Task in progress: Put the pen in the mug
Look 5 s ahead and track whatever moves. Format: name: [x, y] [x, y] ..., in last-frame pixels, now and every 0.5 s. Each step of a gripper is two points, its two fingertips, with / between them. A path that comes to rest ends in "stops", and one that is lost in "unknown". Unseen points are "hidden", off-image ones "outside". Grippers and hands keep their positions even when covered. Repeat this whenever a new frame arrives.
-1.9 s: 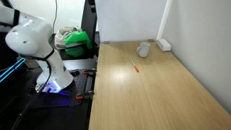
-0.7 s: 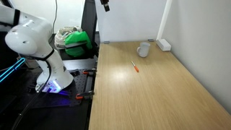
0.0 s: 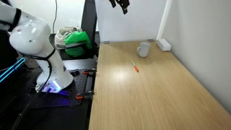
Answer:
gripper: [126, 12]/[115, 7] [126, 13]/[114, 9] [127, 11]/[114, 7] [127, 11]/[113, 9] [123, 13]/[109, 12] [123, 15]/[110, 13] [126, 18]/[113, 17] [130, 25]/[118, 25] [134, 30]/[122, 31] [141, 37]/[129, 38] [144, 46]/[132, 47]

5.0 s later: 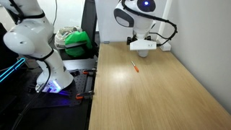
gripper: [144, 46]/[132, 47] [143, 53]/[131, 53] [142, 54]/[130, 54] [142, 58]/[131, 58] [142, 61]/[131, 62] [140, 64]/[130, 64] [138, 64]/[129, 65] [136, 65]/[131, 65] [134, 65]/[133, 65] [135, 65]/[135, 65] [138, 65]/[132, 65]

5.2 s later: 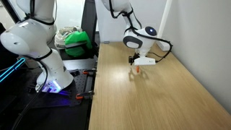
orange and silver pen: [138, 67] [138, 67] [138, 67] [138, 67] [138, 66] [140, 62] [141, 60] [143, 59] [144, 57] [144, 53] [144, 49]
gripper: [139, 64]/[132, 65] [140, 64]/[133, 65] [141, 64]/[134, 65] [139, 65]/[136, 65] [139, 65]/[137, 65] [141, 60]/[140, 60] [144, 59]/[142, 59] [145, 55]/[144, 55] [146, 53]/[144, 53] [144, 49]/[143, 49] [143, 43]/[141, 43]

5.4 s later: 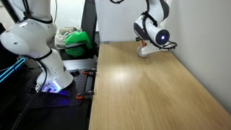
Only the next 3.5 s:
gripper: [142, 38]/[141, 38] [138, 37]/[137, 37] [140, 35]/[139, 35] [143, 35]/[141, 36] [143, 37]/[141, 38] [146, 36]/[139, 39] [149, 35]/[139, 38] [148, 33]/[139, 37]

